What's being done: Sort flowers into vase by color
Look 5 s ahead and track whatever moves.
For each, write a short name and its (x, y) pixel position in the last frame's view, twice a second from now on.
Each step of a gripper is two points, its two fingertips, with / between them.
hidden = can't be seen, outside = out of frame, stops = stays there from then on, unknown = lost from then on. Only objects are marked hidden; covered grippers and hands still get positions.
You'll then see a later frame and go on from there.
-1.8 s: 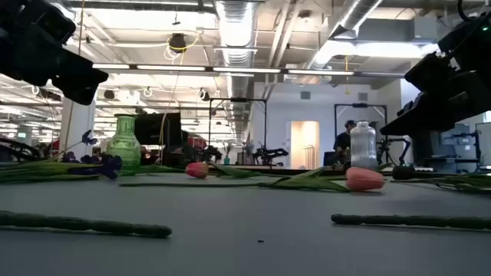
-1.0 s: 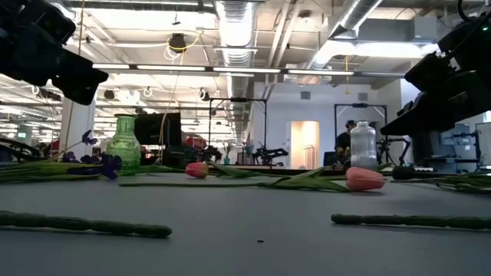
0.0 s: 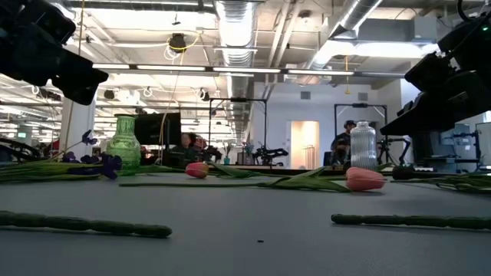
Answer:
purple flower bunch: (464, 182) (464, 182) (464, 182) (464, 182) (464, 182) (464, 182) (464, 182) (464, 182) (463, 169) (460, 150) hidden
robot's left gripper: (104, 78)/(91, 69) (104, 78)/(91, 69) (120, 69)/(115, 57) (139, 36)/(132, 26) (175, 41)/(173, 39) (188, 75)/(187, 75) stops
robot's right gripper: (382, 131)/(380, 132) (382, 132)/(381, 132) (382, 131)/(381, 132) (370, 81)/(369, 82) (365, 92)/(361, 91) (375, 117)/(354, 110) (424, 146)/(399, 147) (442, 182)/(420, 183) (433, 191)/(432, 191) (371, 130)/(371, 129) (272, 4)/(272, 5)

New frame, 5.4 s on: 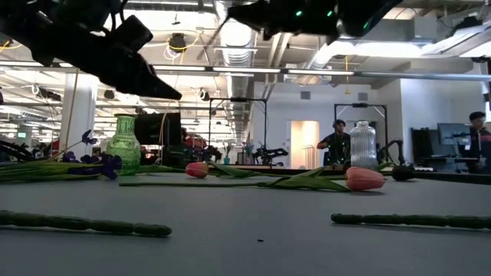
purple flower bunch: (224, 21) (192, 20) (173, 21) (172, 35) (171, 39) (171, 41) (159, 48) (139, 60) (136, 60) (146, 61) (146, 61)
robot's left gripper: (181, 97)/(179, 97) (187, 77)/(189, 76) (150, 82)/(151, 82) (114, 54)/(116, 47) (116, 56)/(118, 50) (116, 56)/(118, 50) (115, 58)/(117, 52) (115, 59)/(117, 53) (116, 59)/(117, 52) (119, 62)/(117, 53) (96, 78)/(96, 76)
robot's right gripper: (227, 10)/(227, 10) (185, 28)/(185, 28) (173, 19)/(173, 20) (153, 50)/(154, 51) (153, 66)/(153, 66) (151, 78)/(152, 78) (148, 84)/(151, 86) (145, 69)/(155, 78) (168, 74)/(178, 84) (212, 47)/(218, 62) (267, 23)/(263, 43)

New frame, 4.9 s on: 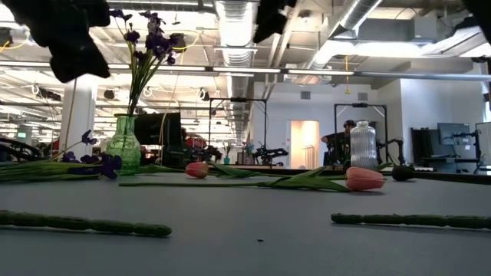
purple flower bunch: (61, 166) (61, 166) (61, 166) (61, 166) (85, 162) (124, 124) (92, 11) hidden hidden hidden (141, 14)
thick green flower stem: (84, 225) (84, 225) (84, 225) (84, 225) (79, 224) (68, 222) stops
robot's left gripper: (107, 76)/(106, 71) (7, 109)/(7, 108) outside outside outside (16, 107)/(16, 107) outside outside outside outside (144, 5)/(144, 5)
robot's right gripper: (257, 23)/(255, 42) (278, 6)/(268, 32) outside/(280, 29) outside outside outside outside outside/(275, 25) (259, 40)/(258, 52) (249, 83)/(252, 86) (247, 98)/(250, 99)

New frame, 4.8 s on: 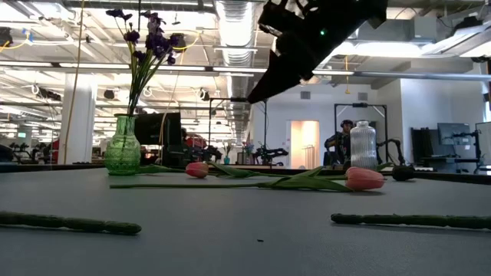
purple flower bunch: (140, 12) (143, 17) (147, 22) (148, 27) (154, 35) (161, 43) (154, 39) (142, 34) (130, 30) (125, 30) (128, 36)
robot's left gripper: outside (146, 17)/(146, 17) (143, 38)/(143, 38) (143, 42)/(143, 42) (143, 51)/(143, 51) (139, 66)/(139, 66) (135, 66)/(135, 66) (123, 53)/(123, 53) (117, 49)/(117, 49) (121, 60)/(121, 60) (123, 68)/(123, 68)
robot's right gripper: (247, 101)/(251, 101) (250, 98)/(251, 101) (253, 95)/(252, 99) (253, 95)/(252, 99) (249, 90)/(248, 95) (248, 90)/(248, 94) (250, 87)/(248, 94) (247, 82)/(245, 89) (246, 84)/(245, 91) (239, 78)/(239, 85) (239, 79)/(239, 86)

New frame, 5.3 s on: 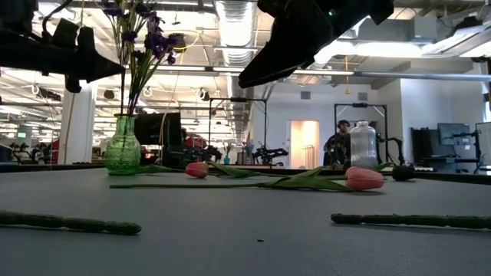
purple flower bunch: (146, 61) (146, 61) (146, 61) (145, 62) (149, 65) (156, 67) (156, 67) (153, 67) (149, 67) stops
purple flower bunch: (129, 38) (128, 43) (129, 58) (132, 80) (132, 83) (134, 78) (131, 73) (125, 71) (118, 68) stops
robot's left gripper: (123, 70)/(123, 70) (122, 75)/(122, 75) (120, 87)/(122, 85) (118, 104)/(123, 96) (119, 109)/(123, 100) (119, 110)/(123, 101) (124, 104)/(126, 94) (126, 102)/(124, 90) (123, 103)/(118, 90) (103, 78)/(89, 60) (86, 50)/(67, 30)

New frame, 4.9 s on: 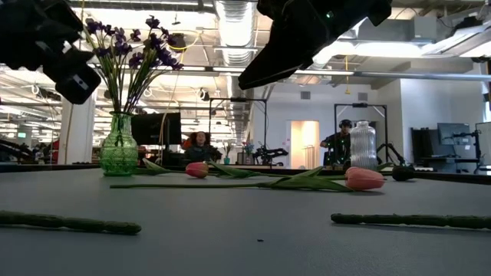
pink tulip: (230, 172) (230, 172) (230, 172) (230, 172) (230, 172) (230, 172) (230, 172) (230, 172) (264, 106) (298, 40) (322, 46)
robot's left gripper: (88, 54)/(71, 35) (83, 50)/(60, 31) (114, 52)/(95, 43) (115, 47)/(96, 38) (114, 51)/(95, 42) (114, 55)/(95, 46) (114, 56)/(95, 47) (113, 58)/(94, 48) stops
robot's right gripper: (238, 80)/(239, 86) (236, 76)/(237, 83) (235, 76)/(236, 83) (223, 76)/(229, 83) (229, 130)/(236, 128) (264, 155)/(269, 152) (269, 181)/(271, 176) (270, 179)/(271, 178) (271, 90)/(271, 90) (307, 57)/(307, 57) (337, 57)/(337, 57)

